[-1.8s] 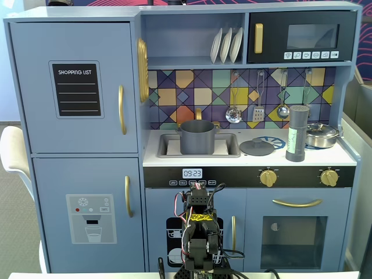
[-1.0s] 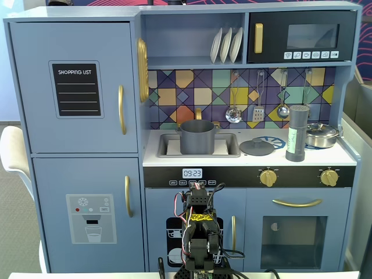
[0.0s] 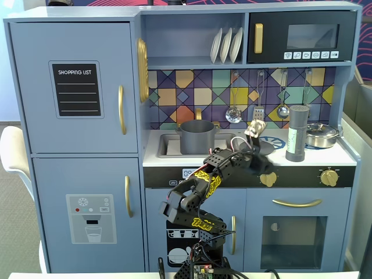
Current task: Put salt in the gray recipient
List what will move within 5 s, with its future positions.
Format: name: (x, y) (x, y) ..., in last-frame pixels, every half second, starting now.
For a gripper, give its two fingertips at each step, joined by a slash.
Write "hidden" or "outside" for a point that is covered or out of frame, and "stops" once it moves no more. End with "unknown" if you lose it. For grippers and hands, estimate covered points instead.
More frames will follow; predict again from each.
gray salt shaker with green label: (297, 133) (297, 133) (297, 133) (295, 131) (284, 119) (273, 107) (251, 95) (192, 89) (181, 93) stops
black robot gripper: (268, 164)/(275, 167) (276, 153)/(288, 156) (285, 142)/(302, 144) (290, 130)/(310, 132) (279, 116)/(296, 122) (267, 102)/(282, 112) (246, 88)/(256, 102) (195, 81)/(190, 98) (189, 86)/(175, 99) (189, 88)/(175, 99) (189, 89)/(175, 100)

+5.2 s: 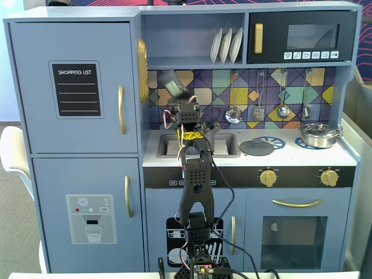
gray salt shaker with green label: (182, 95) (190, 105) (183, 96) (188, 93) (243, 91) (287, 108) (295, 123) (297, 129) (295, 131) stops
black robot gripper: (189, 90)/(175, 101) (198, 99)/(183, 110) (189, 91)/(176, 102) (191, 84)/(185, 101) (240, 86)/(251, 94) (281, 105)/(301, 105) (289, 119)/(309, 119) (291, 126)/(310, 126) (290, 130)/(309, 131) (284, 138)/(302, 140) (251, 160)/(261, 166)

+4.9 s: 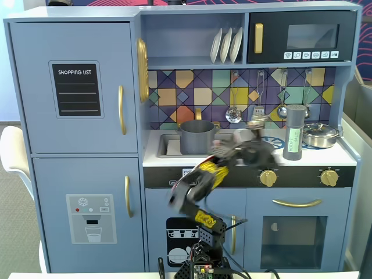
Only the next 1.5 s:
black robot gripper: (265, 156)/(277, 162) (192, 179)/(198, 179) (192, 194)/(198, 194) (192, 196)/(198, 196)

